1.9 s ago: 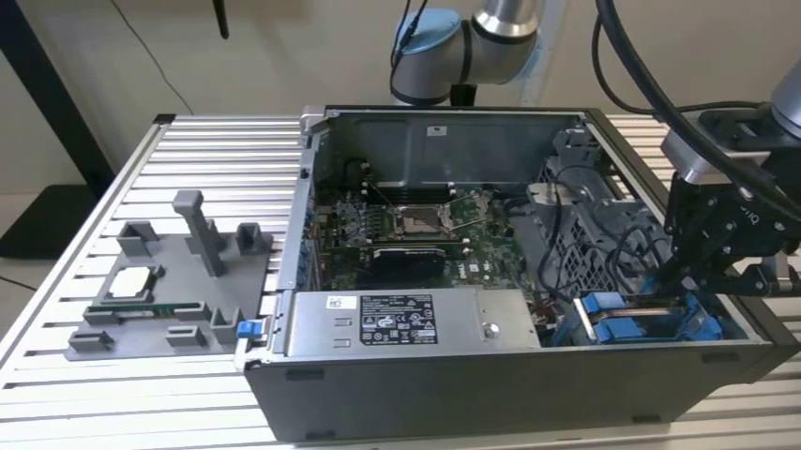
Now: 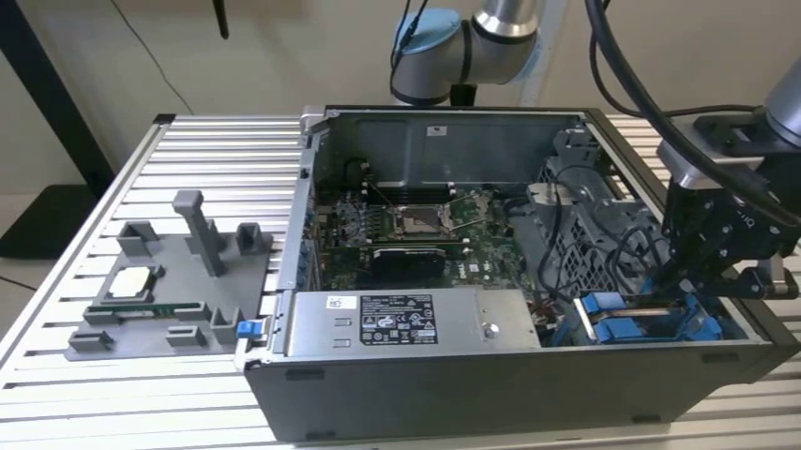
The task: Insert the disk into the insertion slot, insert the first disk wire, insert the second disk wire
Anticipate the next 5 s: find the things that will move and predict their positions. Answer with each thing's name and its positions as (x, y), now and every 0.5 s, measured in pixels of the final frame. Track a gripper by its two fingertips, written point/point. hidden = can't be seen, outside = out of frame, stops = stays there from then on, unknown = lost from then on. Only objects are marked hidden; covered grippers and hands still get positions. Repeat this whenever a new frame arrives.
gripper: (668, 287)/(668, 287) (667, 288)/(667, 288) (666, 288)/(666, 288) (666, 288)/(666, 288) (666, 287)/(666, 287) (664, 289)/(664, 289) (662, 291)/(662, 291) (649, 249)/(693, 324) (653, 242)/(699, 318) (659, 234)/(707, 311) (663, 228)/(713, 305)

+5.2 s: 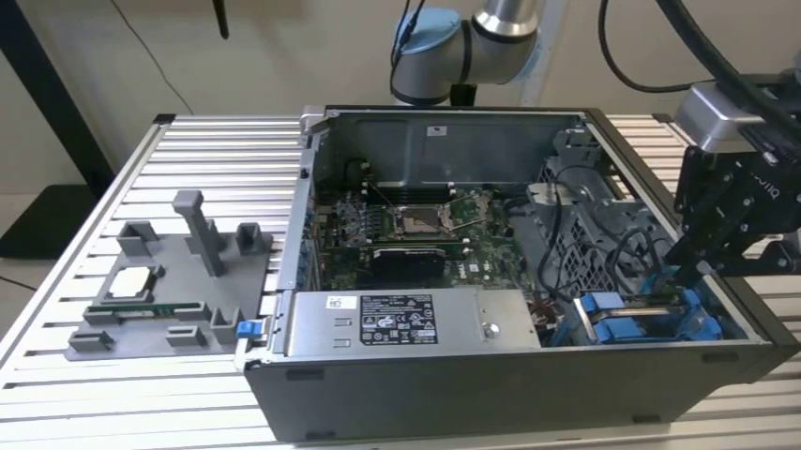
gripper: (665, 225)/(715, 302) (667, 222)/(717, 299) (667, 221)/(717, 297) (665, 214)/(714, 288) (664, 209)/(713, 281) (671, 207)/(720, 278) (675, 207)/(724, 278) (678, 208)/(728, 279) (675, 210)/(724, 280) (673, 211)/(722, 281) (683, 242)/(694, 259)

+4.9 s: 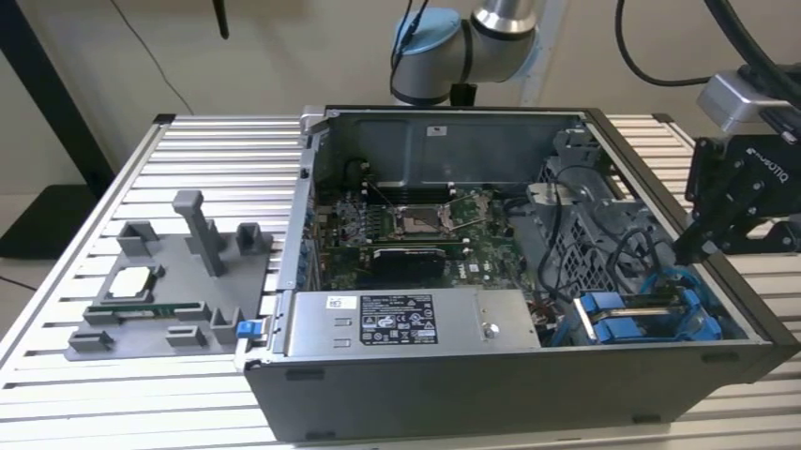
gripper: (673, 211)/(721, 281) (686, 252)/(686, 252) (687, 252)/(687, 252) (688, 250)/(688, 250) (689, 245)/(689, 245) (689, 238)/(689, 238) (687, 233)/(687, 233) (679, 234)/(679, 234) (668, 236)/(668, 236) (658, 241)/(658, 241) (655, 250)/(655, 250)

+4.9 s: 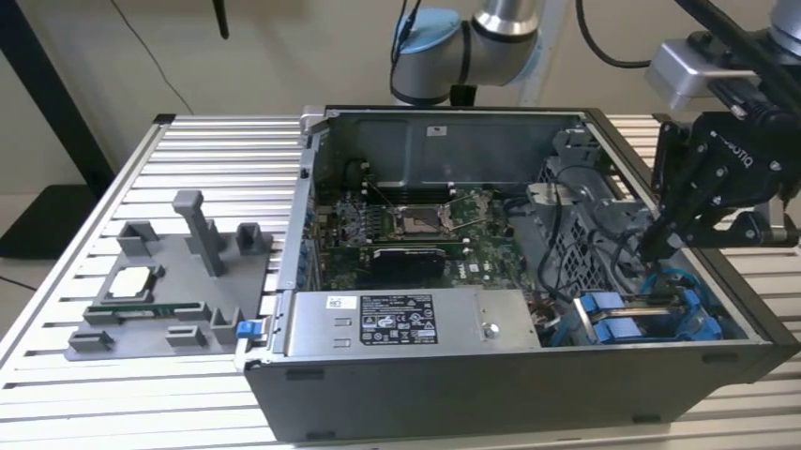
gripper: (655, 248)/(655, 248) (654, 258)/(654, 258) (654, 266)/(654, 266) (656, 270)/(656, 270) (656, 271)/(656, 271) (655, 272)/(655, 272) (651, 273)/(651, 273) (649, 271)/(649, 271) (650, 270)/(650, 270) stops

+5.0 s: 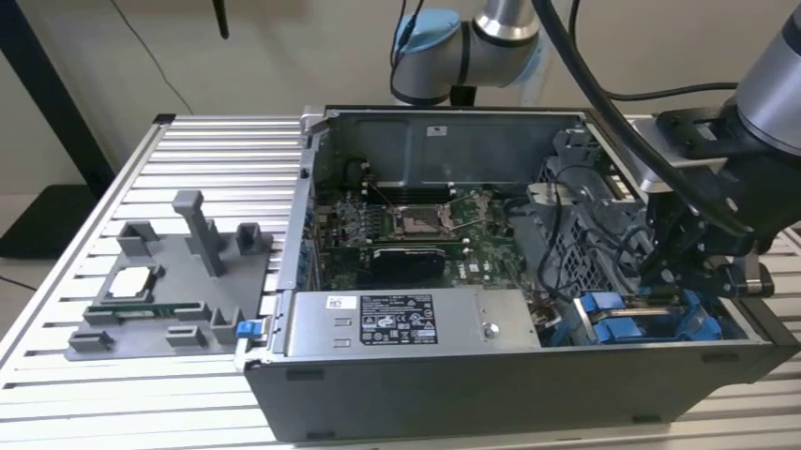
gripper: (653, 276)/(653, 276) (655, 279)/(655, 279) (654, 281)/(654, 281) (652, 284)/(652, 284) (652, 285)/(652, 285) (651, 287)/(651, 287) (651, 287)/(651, 287) (650, 287)/(650, 287) (650, 287)/(650, 287) (649, 290)/(649, 290) (636, 246)/(675, 326)

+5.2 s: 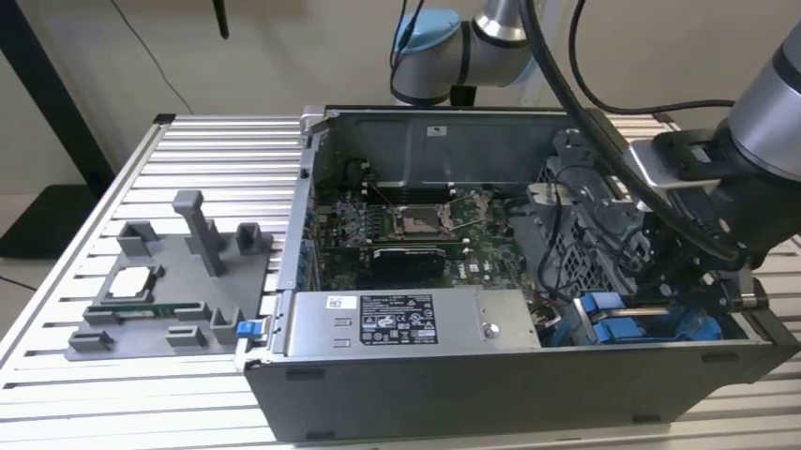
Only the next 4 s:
gripper: (639, 242)/(679, 323) (643, 236)/(684, 317) (647, 231)/(689, 313) (649, 230)/(694, 312) (650, 234)/(697, 316) (650, 232)/(699, 315) (659, 219)/(711, 302) (670, 200)/(727, 284) (681, 184)/(743, 268)

